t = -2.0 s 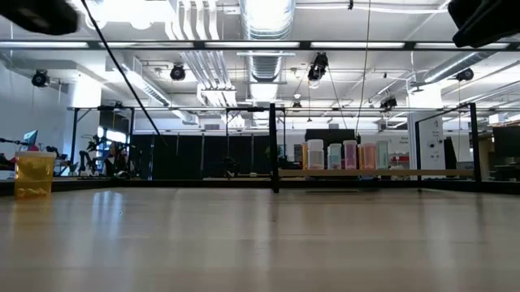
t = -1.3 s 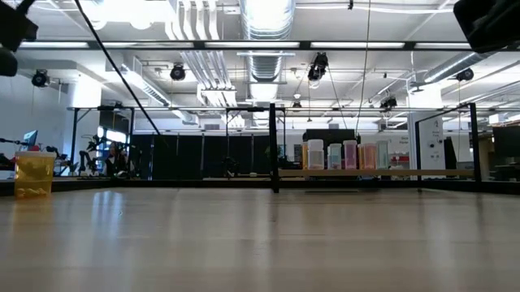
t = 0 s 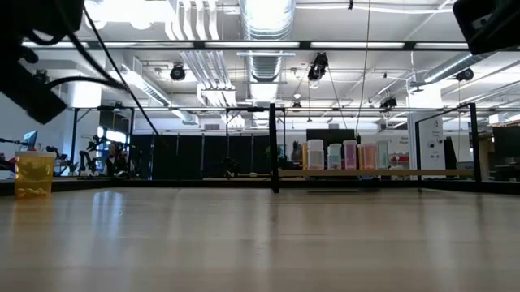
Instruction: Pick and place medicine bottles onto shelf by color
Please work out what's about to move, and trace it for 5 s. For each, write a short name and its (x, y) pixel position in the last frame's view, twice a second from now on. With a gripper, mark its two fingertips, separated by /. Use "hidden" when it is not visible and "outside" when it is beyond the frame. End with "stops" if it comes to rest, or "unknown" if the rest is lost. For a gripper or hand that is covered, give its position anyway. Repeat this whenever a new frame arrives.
pink medicine bottle: hidden hidden hidden hidden (340, 81) (401, 140) (391, 166) (387, 176) stops
robot's left gripper: outside outside outside (63, 145)/(63, 142) (335, 67)/(339, 61) (398, 120)/(404, 118) (385, 150)/(391, 150) (384, 164)/(390, 164) (381, 163)/(393, 163) (363, 140)/(376, 140) (307, 69)/(311, 60)
robot's right gripper: (496, 38)/(483, 42) (497, 42)/(484, 46) (497, 42)/(484, 46) (492, 24)/(481, 29) (462, 7)/(456, 11) (459, 31)/(453, 34) (456, 23)/(451, 26) (456, 22)/(451, 25) (457, 18)/(450, 23) (437, 65)/(427, 73) (398, 124)/(406, 125)

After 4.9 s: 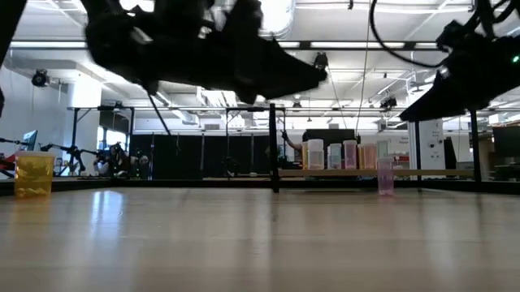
pink medicine bottle: (386, 176) (386, 176) (386, 176) (385, 175) (383, 135) (392, 116) (394, 139) (391, 154) stops
teal medicine bottle: (383, 155) (383, 155) (383, 155) (383, 155) (383, 155) (383, 155) (383, 155) (383, 155) (386, 157) (391, 161) (397, 167)
robot's left gripper: (321, 85)/(327, 79) (284, 64)/(287, 54) (285, 63)/(287, 54) (285, 66)/(287, 56) (284, 66)/(287, 57) stops
robot's right gripper: (404, 116)/(410, 117) (390, 149)/(401, 147) (380, 166)/(391, 162) (379, 165)/(384, 163) (374, 130)/(378, 129) (389, 99)/(396, 98) (391, 130)/(398, 129) (384, 147)/(391, 145) (384, 146)/(394, 145) (381, 134)/(397, 132) (389, 126)/(404, 123)

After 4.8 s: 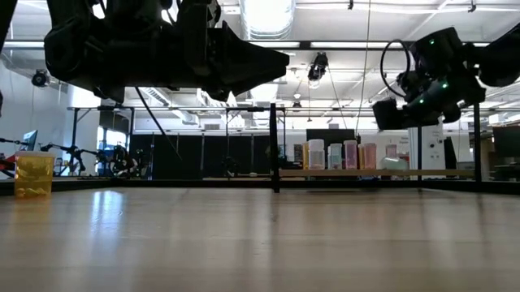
teal medicine bottle: (394, 164) (402, 171) (406, 176) (407, 176) (405, 174) (406, 175) (407, 176) (403, 170) (395, 160) (387, 149) (382, 153)
robot's right gripper: (385, 126)/(402, 124) (403, 126)/(415, 125) (405, 131)/(418, 133) (404, 156)/(418, 154) (405, 164)/(416, 161) (401, 158)/(411, 158) (401, 159)/(410, 159) (403, 160)/(408, 160) (381, 129)/(386, 129) (380, 135)/(387, 135) (373, 139)/(381, 139)

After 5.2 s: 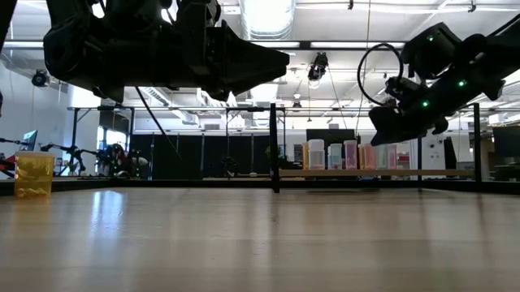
robot's left gripper: (285, 69)/(287, 60) (285, 72)/(286, 63) (267, 72)/(264, 70) (246, 72)/(245, 72) (248, 71)/(247, 70) (248, 72)/(247, 71) (248, 72)/(247, 71) (249, 69)/(248, 69) (246, 73)/(245, 72) (242, 79)/(241, 79) (240, 83)/(239, 82)
robot's right gripper: (373, 142)/(383, 141) (360, 119)/(375, 117) (381, 91)/(382, 91) outside outside/(517, 138) outside outside outside outside outside outside

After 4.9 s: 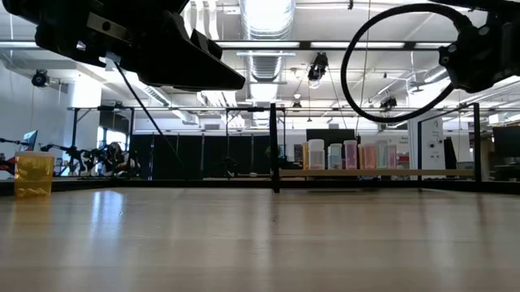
teal medicine bottle: (382, 155) (382, 155) (382, 155) (382, 155) (382, 155) (382, 155) (382, 155) (387, 155) (394, 155) stops
white translucent medicine bottle: hidden (476, 99) (405, 110) (424, 118) (423, 120) (404, 121) (384, 121) (378, 124) (386, 125) (386, 140) (384, 150)
robot's right gripper: outside (437, 94)/(444, 98) (385, 95)/(395, 96) (412, 106)/(421, 108) (412, 107)/(422, 107) (381, 120)/(387, 116) (320, 114)/(323, 115) (376, 114)/(384, 113) (375, 106)/(384, 106) (375, 132)/(384, 132) (369, 139)/(379, 139)

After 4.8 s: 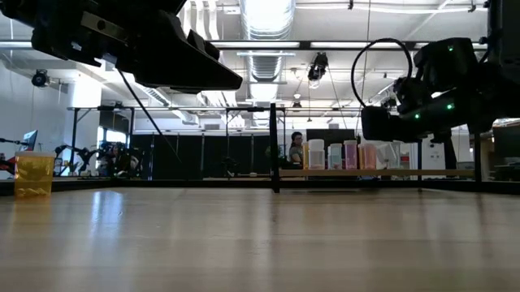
white translucent medicine bottle: (386, 149) (381, 150) (376, 152) (374, 154) (376, 155) stops
robot's left gripper: (236, 83)/(235, 82) (236, 82)/(235, 82) (236, 82)/(235, 82) (236, 82)/(235, 82) (236, 82)/(235, 82) (236, 82)/(235, 82) (238, 55)/(236, 54) (151, 98)/(150, 98) (62, 118)/(61, 118) (55, 137)/(35, 144) (47, 148)/(20, 160)
robot's right gripper: (373, 135)/(382, 135) (363, 135)/(373, 136) (364, 137)/(375, 137) (364, 139)/(375, 139) (361, 141)/(376, 141) (357, 139)/(378, 137) (366, 102)/(384, 99) (374, 74)/(374, 74) (348, 49)/(348, 49) (327, 53)/(327, 53) (330, 48)/(330, 48)

